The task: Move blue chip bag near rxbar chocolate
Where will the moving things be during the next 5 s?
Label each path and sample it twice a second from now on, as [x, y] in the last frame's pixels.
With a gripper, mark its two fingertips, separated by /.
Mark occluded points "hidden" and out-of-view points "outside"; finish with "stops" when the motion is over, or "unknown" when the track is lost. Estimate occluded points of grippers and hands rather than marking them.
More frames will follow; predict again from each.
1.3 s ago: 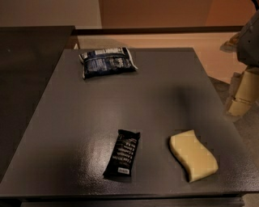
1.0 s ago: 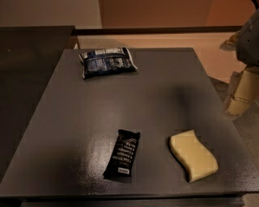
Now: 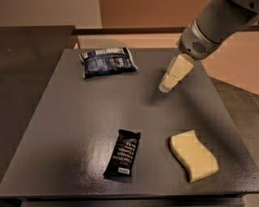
blue chip bag: [108, 62] [108, 62] [108, 62] [108, 62] [108, 62] [107, 61] [106, 60] [106, 60] [105, 65] [107, 73] [110, 81]
robot gripper: [163, 90]/[171, 57] [142, 82]/[153, 56] [122, 75]/[134, 55] [112, 74]/[122, 51] [106, 74]/[116, 52] [109, 71]/[116, 54] [112, 68]/[117, 57] [115, 64]/[118, 58] [118, 63]/[120, 58] [122, 71]/[124, 66] [127, 79]/[128, 73]

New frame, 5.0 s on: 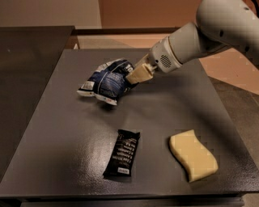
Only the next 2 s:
blue chip bag: [110, 81] [117, 91] [120, 99] [120, 105] [121, 107]
robot gripper: [127, 79]/[128, 73] [135, 88]/[136, 82] [138, 96]/[140, 89] [137, 103]/[142, 88] [136, 116]/[147, 77]

